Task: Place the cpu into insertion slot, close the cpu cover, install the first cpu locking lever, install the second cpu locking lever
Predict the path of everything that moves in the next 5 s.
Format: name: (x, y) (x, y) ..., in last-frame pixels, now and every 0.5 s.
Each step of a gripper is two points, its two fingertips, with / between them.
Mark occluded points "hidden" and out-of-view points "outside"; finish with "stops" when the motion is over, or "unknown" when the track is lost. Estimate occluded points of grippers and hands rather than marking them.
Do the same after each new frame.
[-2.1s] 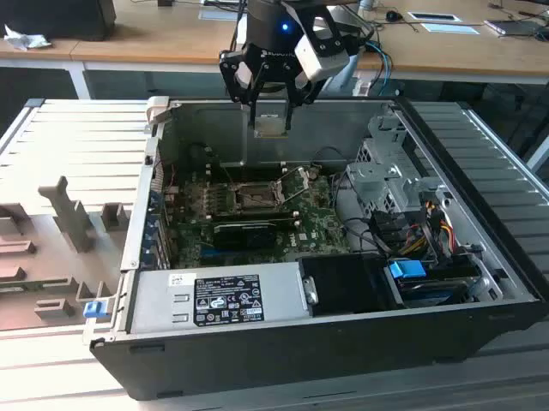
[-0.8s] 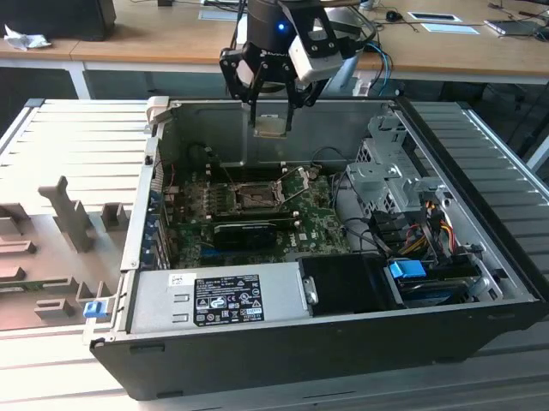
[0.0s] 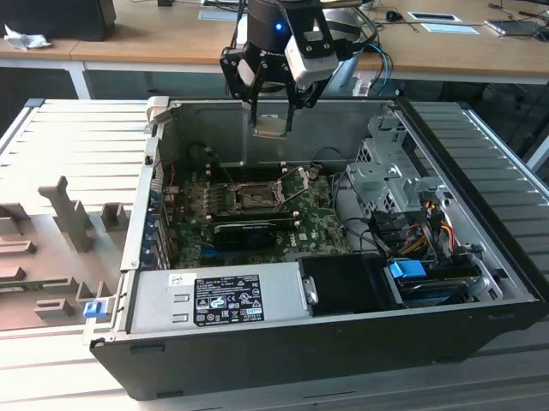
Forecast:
gripper: (289, 132)/(260, 127) (290, 133)/(261, 127) (291, 133)/(262, 127) (291, 134)/(263, 127) (291, 136)/(264, 127) (291, 138)/(265, 128) (292, 140)/(267, 129) (292, 142)/(268, 129) (292, 143)/(270, 130) (291, 145)/(272, 131) (291, 148)/(273, 132)

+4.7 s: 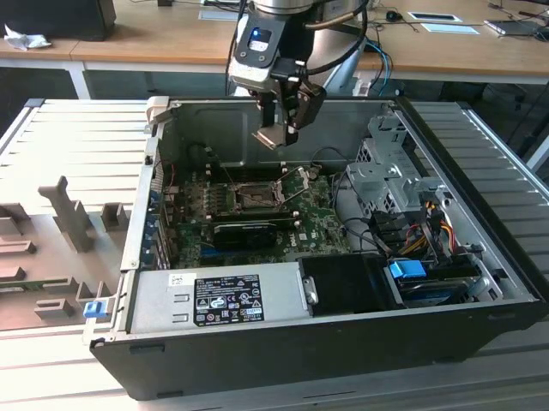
square silver CPU: (271, 136) (271, 138) (271, 142) (271, 147) (271, 152) (271, 155) (270, 159) (267, 163) (264, 168) (262, 173) (261, 177)
gripper: (291, 146)/(272, 131) (291, 149)/(274, 133) (290, 152)/(275, 135) (288, 160)/(278, 143) (286, 165)/(279, 147) (285, 168)/(279, 150) (281, 172)/(277, 154) (275, 177)/(271, 159) (274, 182)/(271, 163) (274, 186)/(270, 168) (273, 190)/(269, 172)

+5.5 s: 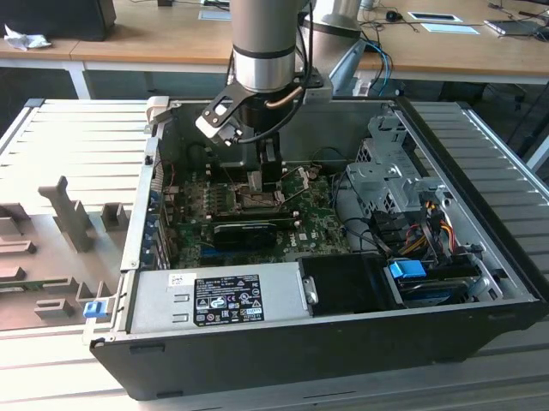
square silver CPU: (261, 181) (259, 183) (258, 186) (256, 189) (256, 191) (256, 192) stops
gripper: (272, 193)/(269, 175) (268, 196)/(266, 178) (264, 200)/(262, 183) (263, 201)/(261, 184) (263, 203)/(261, 186) (263, 203)/(261, 186) stops

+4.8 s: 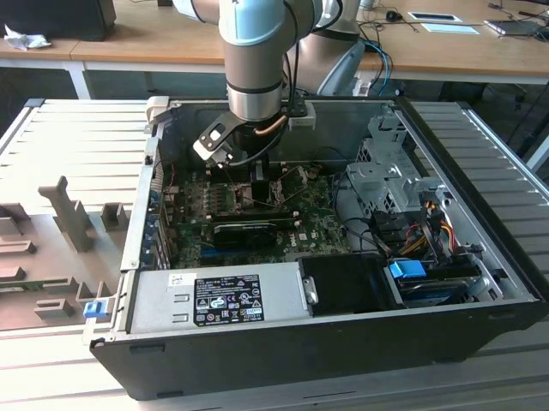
gripper: (263, 208)/(262, 188) (263, 206)/(262, 187) (263, 204)/(262, 184) (263, 199)/(262, 187) (263, 191)/(263, 190) (263, 189)/(263, 189) (263, 189)/(263, 188) (268, 189)/(268, 189) (271, 188)/(271, 188) (272, 181)/(272, 181) (276, 179)/(276, 179)

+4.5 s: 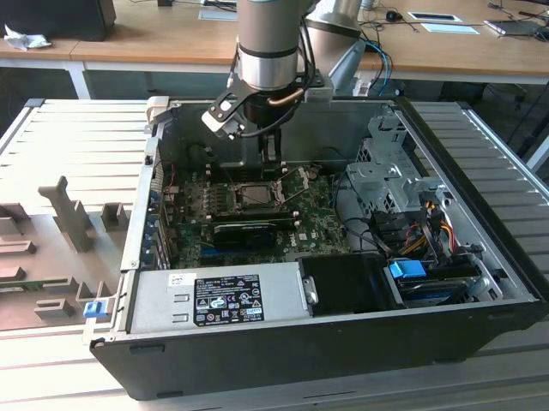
gripper: (272, 181)/(272, 181) (276, 179)/(276, 179) (282, 178)/(282, 178) (290, 178)/(289, 178) (292, 177)/(292, 177) (303, 177)/(303, 177) (308, 177)/(308, 176) (313, 176)/(313, 176) (317, 177)/(316, 177) stops

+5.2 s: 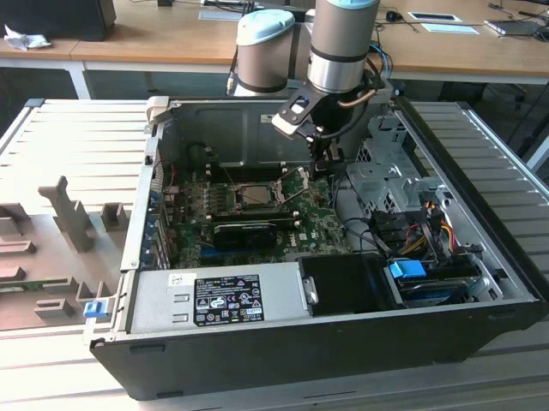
metal CPU socket cover: (292, 185) (290, 184) (288, 183) (285, 182) (282, 181) (279, 181) (263, 191) (257, 195) stops
gripper: (318, 180)/(318, 180) (315, 180)/(315, 180) (310, 181)/(310, 180) (307, 181)/(307, 180) (301, 181)/(301, 181) (295, 181)/(295, 181) (286, 181)/(286, 181) (281, 182)/(281, 182) (273, 184)/(273, 184) (265, 184)/(265, 184) (262, 184)/(262, 184)

